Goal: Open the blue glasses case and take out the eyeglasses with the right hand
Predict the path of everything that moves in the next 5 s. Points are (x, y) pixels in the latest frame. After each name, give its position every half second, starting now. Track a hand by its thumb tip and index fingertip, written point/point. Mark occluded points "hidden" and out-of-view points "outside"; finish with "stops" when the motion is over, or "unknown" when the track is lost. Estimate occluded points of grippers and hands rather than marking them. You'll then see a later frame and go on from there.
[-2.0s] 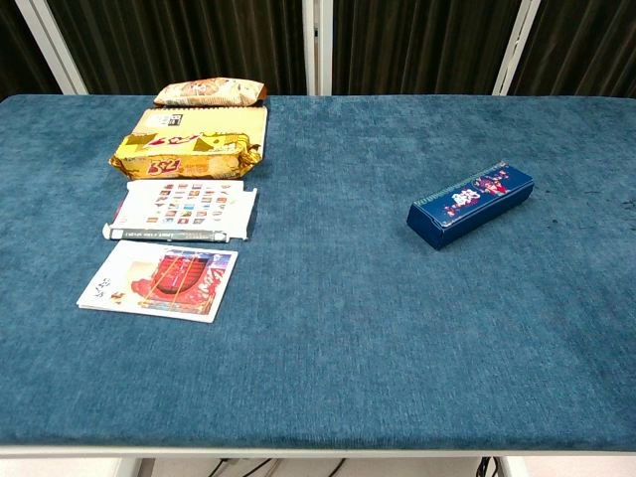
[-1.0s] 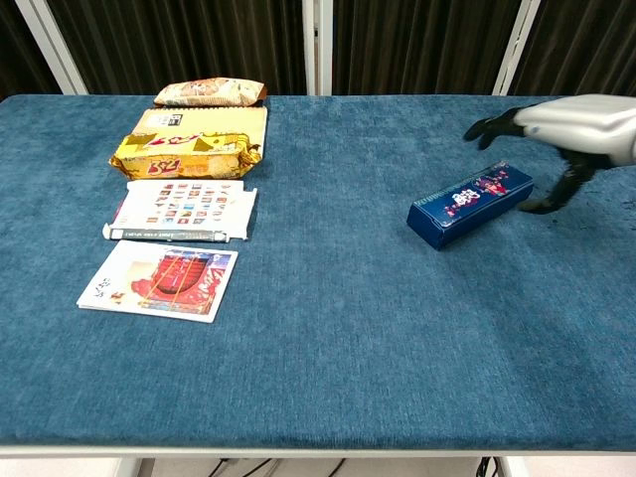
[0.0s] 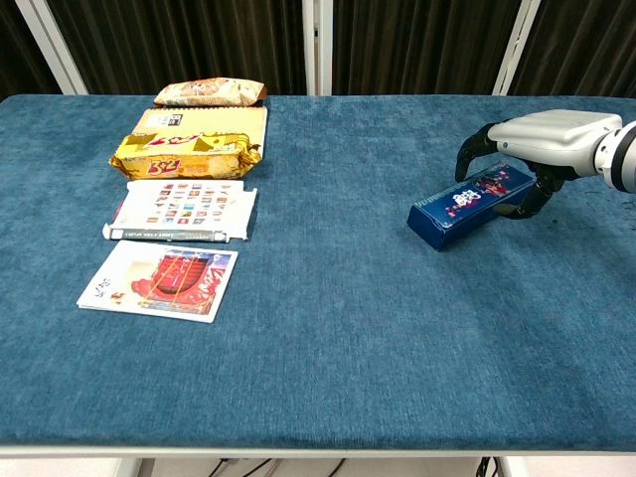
blue glasses case: (471, 205) (469, 206) (468, 209) (450, 203) (450, 203) (457, 226) (445, 248) (435, 256) (474, 241) (504, 237) (496, 238)
wire-rimmed eyeglasses: hidden hidden (472, 207) (472, 207) (472, 207) hidden hidden hidden (453, 243) (473, 221) (466, 221)
right robot hand: (494, 209)/(459, 180) (488, 203)/(455, 181) (462, 189)/(429, 173) (464, 152)/(425, 98) (528, 174)/(498, 175) (500, 221)/(466, 221) (444, 230)/(406, 232) (406, 269)/(366, 271) (427, 222)/(402, 219) (482, 189)/(456, 176) (474, 227)/(436, 176)

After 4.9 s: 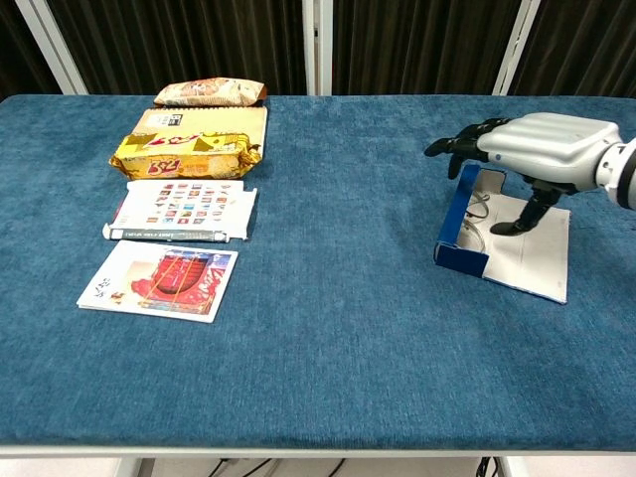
blue glasses case: (504, 237) (463, 241) (431, 235) (431, 235) (431, 235) (435, 238) (439, 211) (435, 194) (423, 197) stops
wire-rimmed eyeglasses: (473, 221) (438, 220) (414, 208) (414, 208) (414, 208) (417, 209) (424, 184) (433, 189) (441, 219) stops
right robot hand: (492, 230)/(451, 178) (410, 216)/(379, 170) (397, 194)/(379, 158) (426, 197)/(397, 173) (423, 195)/(405, 182) (421, 192)/(406, 184) (432, 170)/(415, 153) (430, 156)/(412, 138) (422, 164)/(405, 138) (433, 190)/(416, 158) (438, 211)/(428, 202)

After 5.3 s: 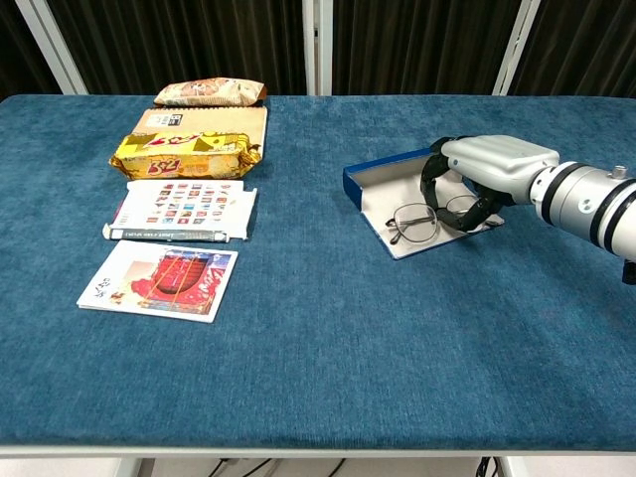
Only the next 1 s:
wire-rimmed eyeglasses: (441, 220) (406, 224) (354, 279)
right robot hand: (438, 213)/(433, 208) (413, 218)/(405, 213) (368, 271)/(323, 252)

